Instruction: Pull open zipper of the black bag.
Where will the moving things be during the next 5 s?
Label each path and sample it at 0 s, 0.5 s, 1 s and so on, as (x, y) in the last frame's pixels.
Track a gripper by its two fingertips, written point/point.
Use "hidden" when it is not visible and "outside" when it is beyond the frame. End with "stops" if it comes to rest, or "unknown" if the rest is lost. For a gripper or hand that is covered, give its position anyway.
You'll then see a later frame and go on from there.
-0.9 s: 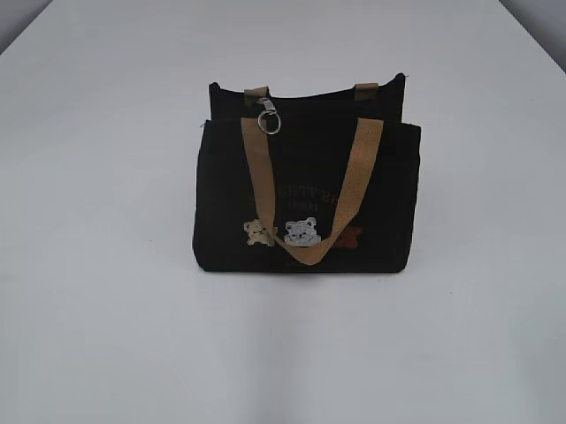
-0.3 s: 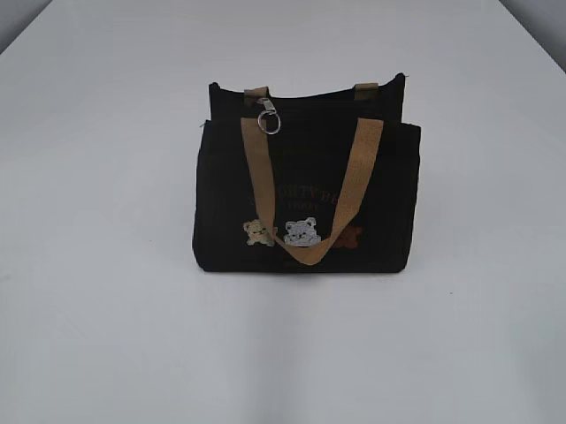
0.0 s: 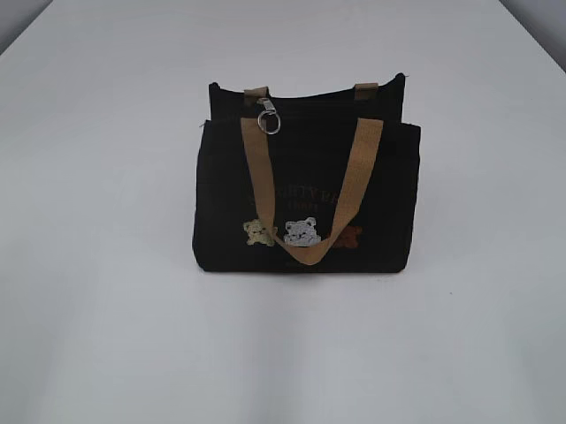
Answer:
robot's left gripper: outside (109, 140)/(126, 164) (227, 157)/(236, 171) (243, 166)/(245, 169) (243, 167)/(245, 170) (237, 168)/(247, 182) (241, 175)/(243, 179) (241, 176)/(243, 179) (242, 177)/(244, 180) (243, 177)/(245, 180) (194, 211)/(207, 215)
robot's right gripper: outside outside outside/(457, 166) (307, 107)/(336, 105) (324, 108)/(324, 108) (424, 101)/(447, 106) (289, 118)/(325, 124) (268, 120)/(304, 121) (311, 108)/(311, 108) (396, 89)/(397, 89) (490, 156)/(527, 150)

